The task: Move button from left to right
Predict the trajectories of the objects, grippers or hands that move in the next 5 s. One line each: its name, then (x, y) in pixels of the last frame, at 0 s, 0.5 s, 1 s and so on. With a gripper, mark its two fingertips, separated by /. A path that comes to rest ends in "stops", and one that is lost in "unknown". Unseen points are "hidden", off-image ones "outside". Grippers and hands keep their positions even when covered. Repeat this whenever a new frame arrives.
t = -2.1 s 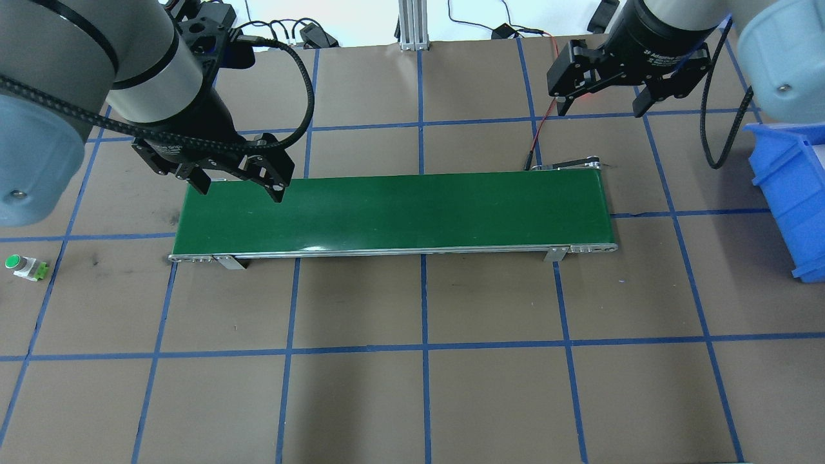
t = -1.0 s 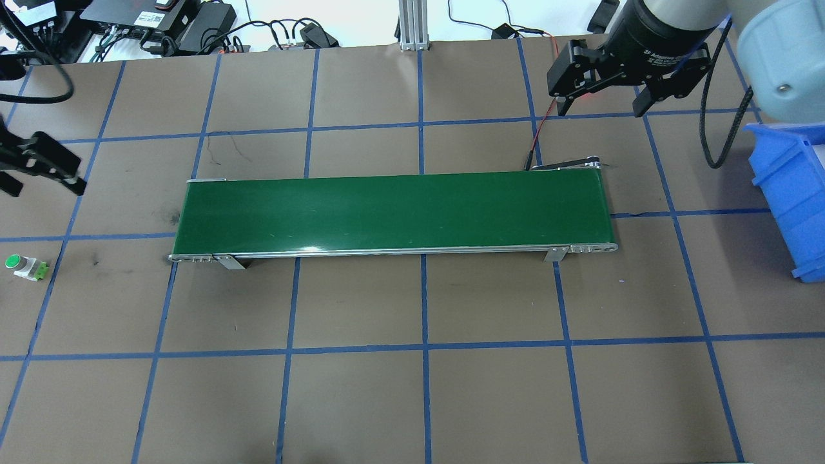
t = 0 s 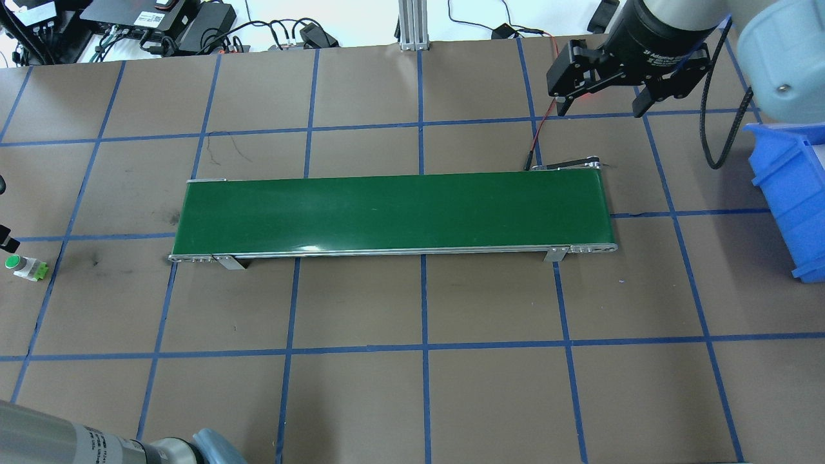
white push button with green cap: (27, 267) (27, 267) (27, 267) (27, 267) (28, 267) (28, 266) (14, 249) (46, 212) (127, 184) (163, 186) (182, 196)
left gripper: (0, 255)/(17, 249) (0, 269)/(26, 260) (17, 275)/(38, 268) (35, 278)/(46, 272) (35, 278)/(45, 271) (29, 275)/(40, 269) (16, 260)/(27, 251) (47, 222)/(58, 213) (126, 191)/(140, 185) (161, 192)/(175, 188) (176, 203)/(192, 199)

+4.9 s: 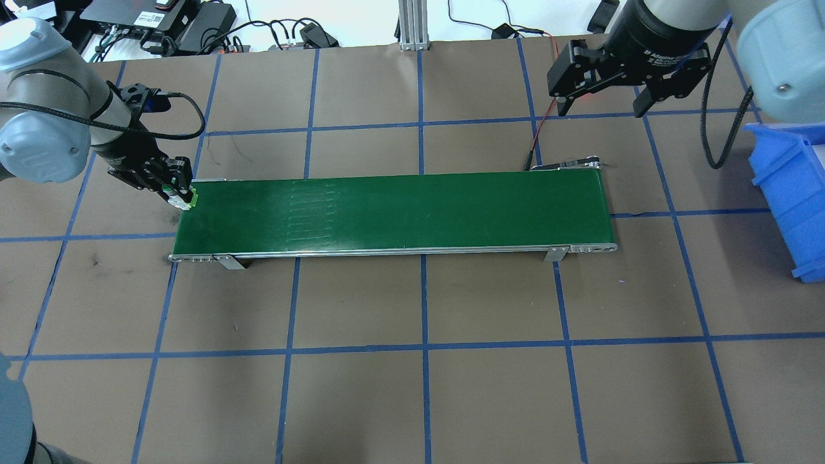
white push button with green cap: (181, 195) (189, 206) (214, 205) (242, 204) (267, 204) (297, 203) (326, 202) (354, 201) (382, 200) (414, 198) (444, 198)
left gripper: (175, 201)/(191, 197) (180, 211)/(198, 209) (175, 192)/(223, 192) (155, 203)/(214, 203) (125, 214)/(196, 210) stops
right gripper: (562, 113)/(638, 115) (563, 116)/(639, 116) (565, 117)/(640, 115) (552, 119)/(623, 119) (528, 138)/(587, 136) (514, 153)/(569, 153) (506, 160)/(561, 161) (504, 158)/(558, 161) (503, 156)/(558, 159) (487, 152)/(541, 158) (453, 161)/(507, 170)

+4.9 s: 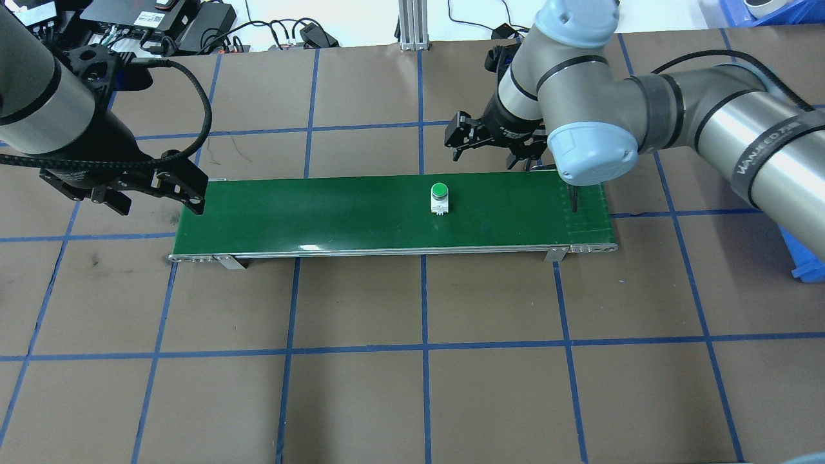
white push button with green cap: (440, 198) (471, 197) (505, 195) (579, 175) (730, 139) hidden hidden hidden hidden hidden hidden
left gripper: (125, 213)/(201, 211) (126, 213)/(201, 211) (127, 212)/(202, 212) (122, 207)/(198, 207) (118, 205)/(194, 205) (117, 206)/(193, 205) (104, 206)/(181, 207) (98, 203)/(177, 205) (98, 200)/(178, 203) (117, 200)/(195, 200) (147, 203)/(224, 203)
right gripper: (455, 159)/(509, 168) (441, 176)/(494, 182) (483, 206)/(515, 204) (564, 184)/(589, 181) (713, 151)/(735, 146) outside outside outside outside (701, 124)/(763, 99) (622, 144)/(691, 122)

